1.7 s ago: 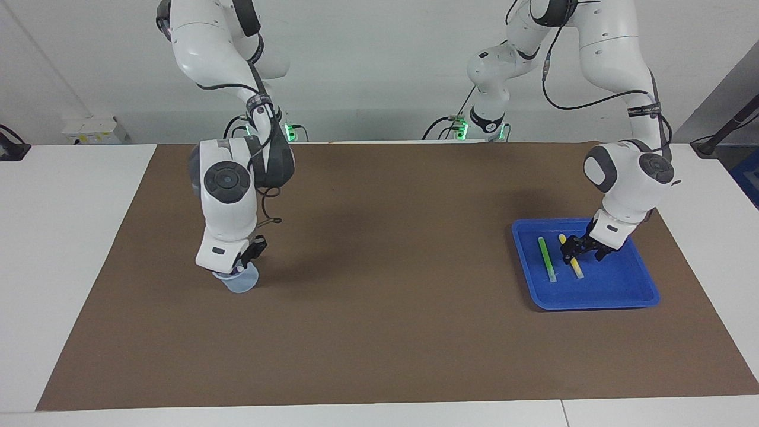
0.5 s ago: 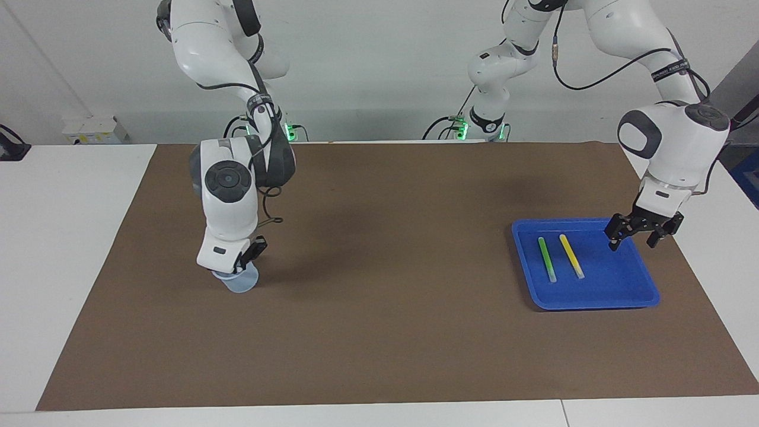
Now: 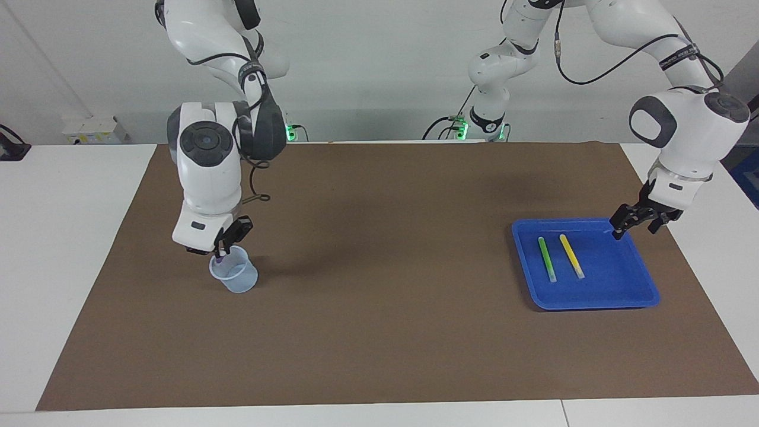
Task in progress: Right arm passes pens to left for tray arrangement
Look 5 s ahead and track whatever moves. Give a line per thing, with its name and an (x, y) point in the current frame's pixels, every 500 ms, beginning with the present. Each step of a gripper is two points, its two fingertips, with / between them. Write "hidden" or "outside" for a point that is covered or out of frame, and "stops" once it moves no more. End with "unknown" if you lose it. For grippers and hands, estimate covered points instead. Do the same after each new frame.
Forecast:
purple pen: (219, 254) (227, 240) (262, 230) (339, 231) (407, 231) (437, 221) (451, 215) (462, 215) stops
robot's left gripper: (620, 234)/(652, 227) (609, 230)/(630, 216) (590, 229)/(594, 208) (579, 231)/(576, 208) (552, 234)/(542, 206) (543, 238)/(531, 211) (532, 241)/(519, 213) (516, 241)/(502, 211) (499, 243)/(485, 213) (493, 247)/(479, 217) (479, 242)/(469, 217)
robot's right gripper: (216, 252)/(224, 249) (227, 228)/(235, 225) (266, 215)/(274, 213) (334, 222)/(342, 222) (401, 219)/(407, 220) (423, 206)/(428, 208) (436, 204)/(440, 206) (448, 205)/(453, 207) stops

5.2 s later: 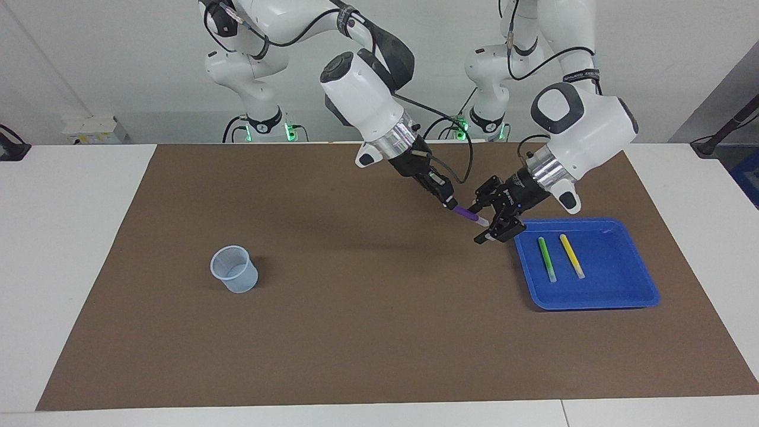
purple pen: (467, 215) (467, 218) (467, 216) (467, 216) (471, 216) (491, 214) (523, 211) (556, 209) (576, 209) (592, 223) (603, 238)
robot's left gripper: (474, 239)/(467, 221) (473, 229)/(468, 216) (472, 226)/(468, 214) (472, 225)/(470, 219) (474, 225)/(472, 219) (499, 225)/(499, 220) (529, 220)/(531, 217) (563, 217)/(566, 214) (584, 219)/(589, 218) (599, 234)/(605, 233) (604, 248)/(610, 247)
robot's right gripper: (450, 205)/(454, 207) (450, 205)/(454, 207) (450, 205)/(454, 207) (450, 204)/(454, 207) (446, 203)/(455, 208) (419, 195)/(440, 210) (364, 185)/(392, 197) (279, 181)/(315, 186) (212, 190)/(253, 190) (181, 192)/(222, 194) (194, 192)/(236, 192)

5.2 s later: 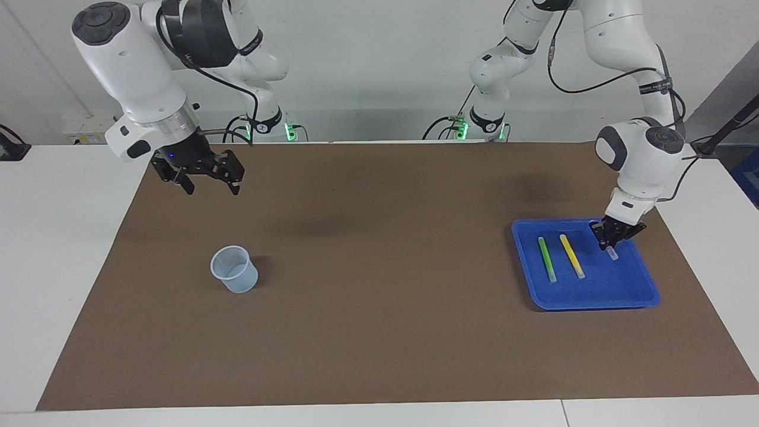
purple pen: (604, 241) (605, 249) (605, 256) (603, 260) stops
robot's left gripper: (604, 251)/(610, 251) (606, 260)/(612, 259) (605, 266)/(611, 265) (605, 267)/(611, 266) (593, 267)/(622, 264) (597, 267)/(629, 263) (601, 245)/(637, 241) (591, 209)/(629, 203) (557, 179)/(595, 169) (564, 148)/(602, 137) (563, 141)/(601, 130)
robot's right gripper: (193, 192)/(236, 193) (180, 188)/(225, 189) (172, 177)/(216, 179) (174, 177)/(218, 179) (179, 178)/(223, 178) (182, 178)/(226, 178) (183, 178)/(227, 178) stops

